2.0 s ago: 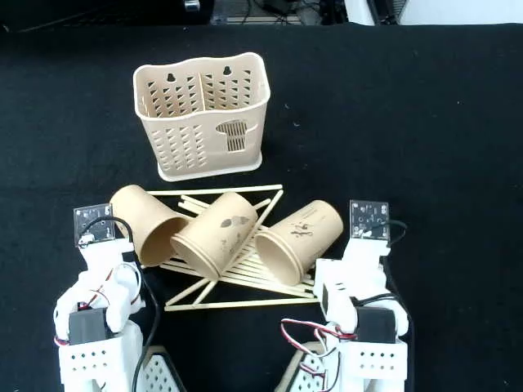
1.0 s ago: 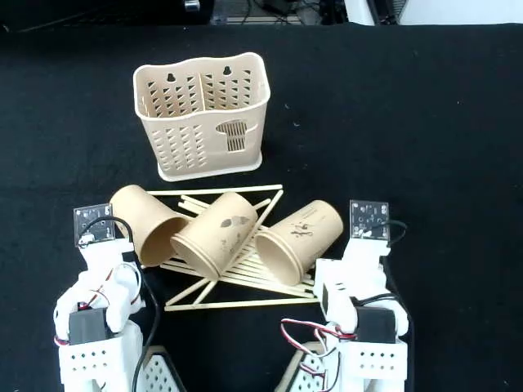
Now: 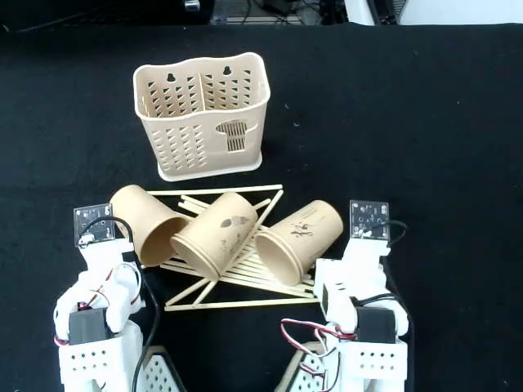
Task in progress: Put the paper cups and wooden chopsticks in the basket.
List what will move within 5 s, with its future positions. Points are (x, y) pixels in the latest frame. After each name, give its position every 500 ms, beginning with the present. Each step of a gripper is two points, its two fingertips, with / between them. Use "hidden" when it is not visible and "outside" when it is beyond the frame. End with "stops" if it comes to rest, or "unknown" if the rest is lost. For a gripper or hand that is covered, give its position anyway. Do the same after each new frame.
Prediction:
right gripper: (339, 267)/(347, 267) (339, 267)/(347, 267) (339, 267)/(347, 267) (339, 267)/(347, 267) (339, 267)/(347, 267) (340, 267)/(349, 266) (340, 265)/(352, 263) (341, 264)/(355, 260) (315, 265)/(336, 256) (288, 266)/(317, 252) (278, 252)/(311, 245)

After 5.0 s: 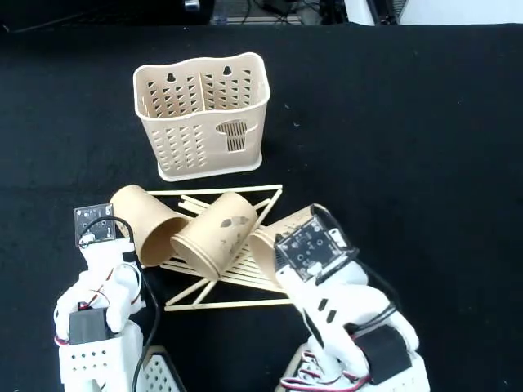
brown paper cup: (290, 244) (295, 243) (302, 242) (336, 227) (355, 206) (368, 181) (381, 163) stops
right gripper: (278, 252)/(311, 245) (263, 252)/(297, 230) (302, 245)/(318, 234) (350, 230)/(358, 226) (370, 209)/(379, 206) (387, 182)/(396, 182) (398, 162)/(407, 162) (394, 159)/(413, 158) (381, 133)/(407, 131) (258, 204)/(279, 189) (204, 255)/(222, 234)

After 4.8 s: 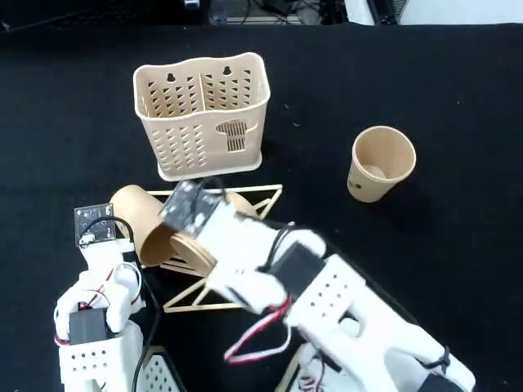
brown paper cup: (214, 235) (214, 235) (202, 228) (196, 222) (195, 219) (183, 245) (221, 226) (317, 154) (382, 145) (397, 154) (392, 161)
brown paper cup: (149, 225) (149, 225) (137, 222) (131, 220) (129, 220) (83, 241) (59, 253) stops
wooden chopstick: (206, 234) (206, 234) (195, 229) (186, 222) (182, 219) (182, 224) stops
right gripper: (208, 252)/(226, 230) (198, 260)/(216, 239) (211, 254)/(228, 235) (213, 245)/(230, 228) (212, 245)/(227, 231) (215, 253)/(224, 241) (256, 236)/(262, 226) (351, 185)/(360, 178) (411, 145)/(422, 145) (422, 153)/(433, 154) (417, 158)/(428, 160)

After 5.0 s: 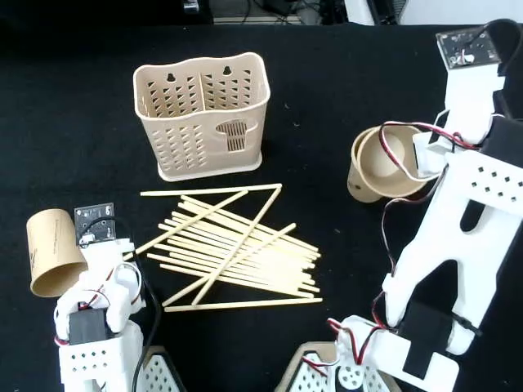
left gripper: (128, 270)/(120, 270) (128, 270)/(120, 270) (128, 270)/(120, 270) (128, 270)/(120, 270) (128, 270)/(120, 270) (130, 269)/(122, 269) (83, 229)/(76, 231) (34, 207)/(29, 214) (22, 235)/(10, 245) (52, 271)/(24, 278) (64, 277)/(35, 291)
right gripper: (417, 158)/(428, 160) (398, 154)/(416, 150) (379, 150)/(403, 140) (313, 223)/(336, 205) (302, 262)/(324, 248) (266, 255)/(283, 238) (261, 253)/(279, 237) stops

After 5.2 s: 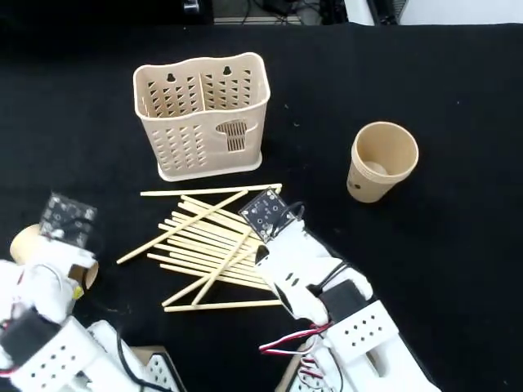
brown paper cup: (53, 263) (43, 272) (48, 234) (98, 209) (170, 211) (182, 211) (190, 202) (206, 206) (220, 211) (231, 206) (280, 173)
left gripper: (74, 283)/(43, 297) (53, 286)/(42, 296) (36, 244)/(24, 248) (77, 211)/(66, 212) (151, 210)/(142, 209) (163, 214)/(154, 212) (169, 207)/(160, 206) (186, 210)/(177, 208) (208, 211)/(192, 208) (220, 204)/(181, 200) (117, 174)/(83, 183)
right gripper: (259, 252)/(277, 236) (259, 252)/(277, 236) (262, 247)/(281, 232) (266, 224)/(286, 209) (244, 218)/(269, 198) (216, 217)/(244, 195) (213, 209)/(236, 187) (225, 202)/(240, 188) (235, 197)/(244, 188) (247, 192)/(255, 182) (303, 161)/(314, 153)

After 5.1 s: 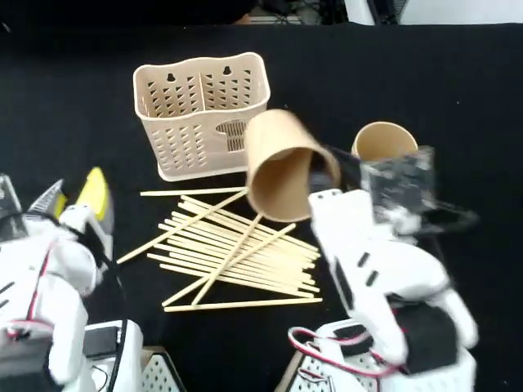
brown paper cup: (289, 167) (355, 133) (373, 116) (378, 125) (382, 135) (387, 145) (385, 156) stops
left gripper: (96, 168)/(63, 180) (119, 214)/(96, 216) (128, 223)/(110, 226) (129, 223)/(110, 227) (129, 224)/(111, 227) (129, 225)/(112, 228) (129, 225)/(112, 228) (129, 225)/(112, 228) (118, 211)/(98, 215) (92, 177)/(64, 185) (65, 143)/(30, 154)
right gripper: (315, 154)/(325, 147) (382, 115)/(402, 114) (398, 116)/(410, 116) (401, 122)/(413, 123) (404, 128)/(416, 130) (407, 135)/(419, 136) (399, 139)/(422, 141) (395, 141)/(419, 141) (390, 137)/(416, 135) (373, 145)/(399, 140) (356, 152)/(381, 146)

